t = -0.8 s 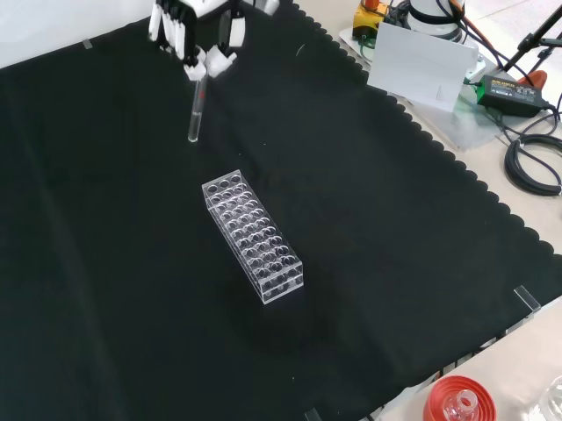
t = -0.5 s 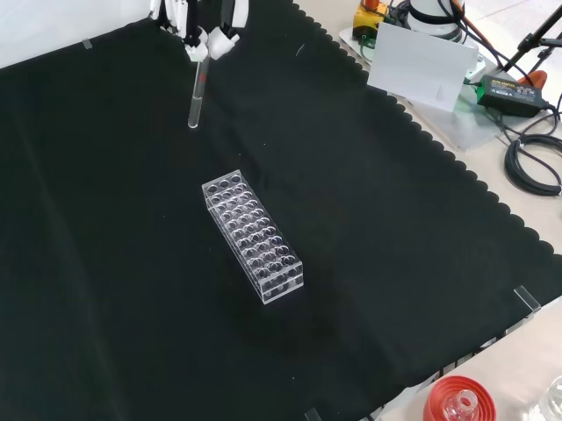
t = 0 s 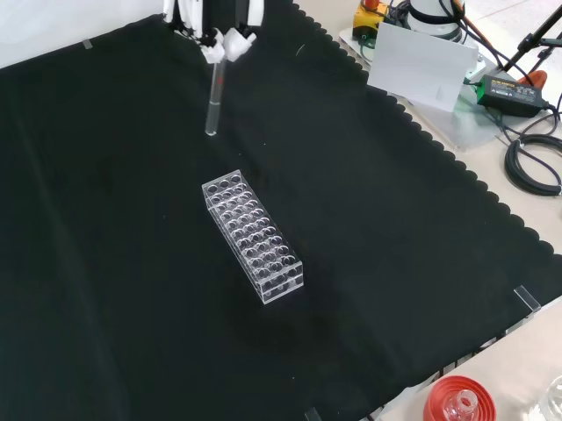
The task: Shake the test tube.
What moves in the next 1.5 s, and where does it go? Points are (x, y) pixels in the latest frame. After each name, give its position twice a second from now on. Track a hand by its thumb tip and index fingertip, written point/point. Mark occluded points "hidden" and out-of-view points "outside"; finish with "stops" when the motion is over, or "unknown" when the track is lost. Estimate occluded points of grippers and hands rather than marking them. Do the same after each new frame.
clear test tube: (216, 91) (202, 76) (188, 61) (174, 46)
white robot hand: (229, 51)/(216, 54) (216, 39)/(203, 42) (202, 27)/(189, 30) (189, 15)/(176, 18)

